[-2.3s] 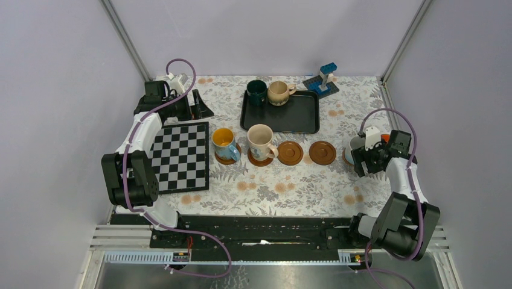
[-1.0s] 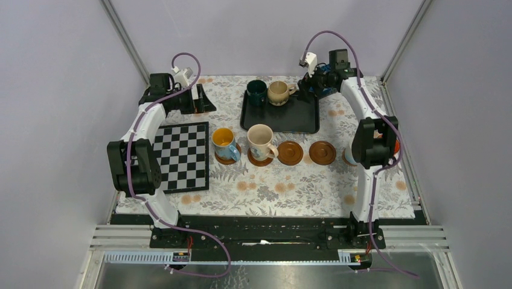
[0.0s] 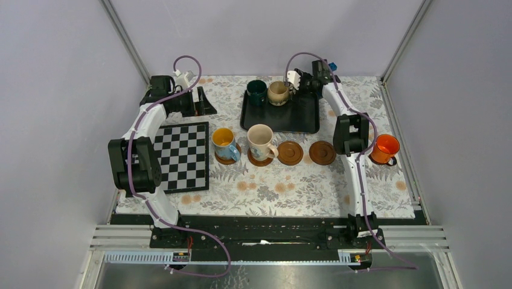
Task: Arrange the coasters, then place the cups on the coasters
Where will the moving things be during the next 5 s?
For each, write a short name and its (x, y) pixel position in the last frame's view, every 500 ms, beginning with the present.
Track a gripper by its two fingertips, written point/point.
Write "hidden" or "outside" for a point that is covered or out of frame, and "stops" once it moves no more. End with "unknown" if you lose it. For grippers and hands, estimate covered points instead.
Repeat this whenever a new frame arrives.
beige round mug: (279, 93) (278, 94) (277, 94) (276, 94) (276, 94) (276, 96) (280, 100) (285, 105) (291, 110) stops
robot's right gripper: (292, 102)/(295, 84) (290, 104)/(291, 88) (290, 109)/(291, 98) (285, 105)/(288, 97) (285, 106)/(287, 102) (286, 107)/(288, 105) (290, 105)/(293, 103) (296, 112)/(299, 110) (300, 123)/(304, 119) (301, 124)/(304, 120) (303, 129)/(305, 127)

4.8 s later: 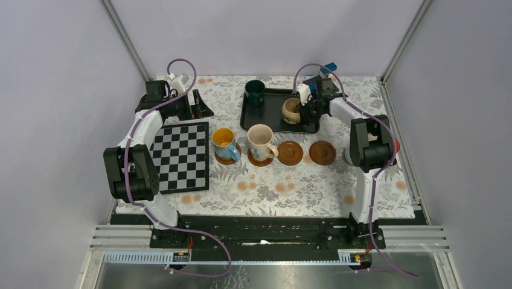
beige round mug: (293, 111) (299, 111) (312, 130) (322, 142) (323, 144) (324, 146) (325, 147) (326, 147) (326, 147) hidden hidden
robot's right gripper: (301, 123)/(303, 121) (305, 126)/(307, 124) (317, 144)/(320, 143) (329, 157)/(332, 156) (330, 160)/(333, 158) (327, 162)/(337, 157) (324, 148)/(342, 139) (294, 104)/(309, 96) (258, 97)/(273, 90) (260, 104)/(270, 99) (265, 106)/(268, 104)

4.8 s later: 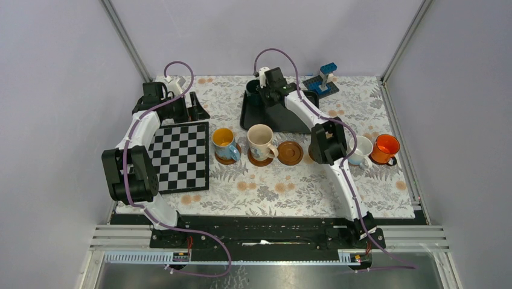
dark green mug: (256, 92) (268, 101) (272, 104) (276, 108) (276, 107) (277, 105) (279, 105) (284, 120) (289, 135) (291, 144) (290, 146)
robot's right gripper: (264, 104)/(266, 103) (276, 111)/(279, 110) (285, 121)/(291, 118) (280, 118)/(287, 113) (281, 117)/(285, 114) (284, 118)/(286, 117) (286, 114)/(288, 113) (297, 128)/(300, 127) (299, 153)/(302, 152) (298, 158)/(300, 156) (297, 161)/(299, 160)

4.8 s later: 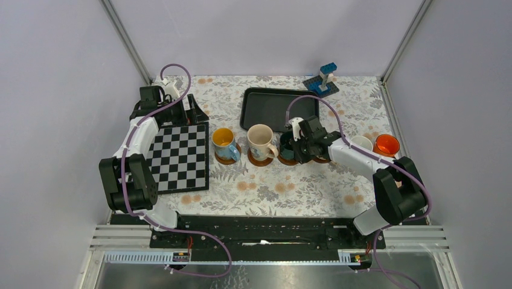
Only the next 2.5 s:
robot's left gripper: (193, 120)/(208, 117) (193, 120)/(208, 117) (193, 120)/(208, 117) (193, 120)/(208, 118) (193, 123)/(208, 120) (191, 103)/(207, 102)
robot's right gripper: (297, 159)/(299, 158) (297, 161)/(300, 159) (295, 160)/(301, 157) (298, 168)/(309, 161) (301, 168)/(319, 157) (295, 125)/(315, 117)

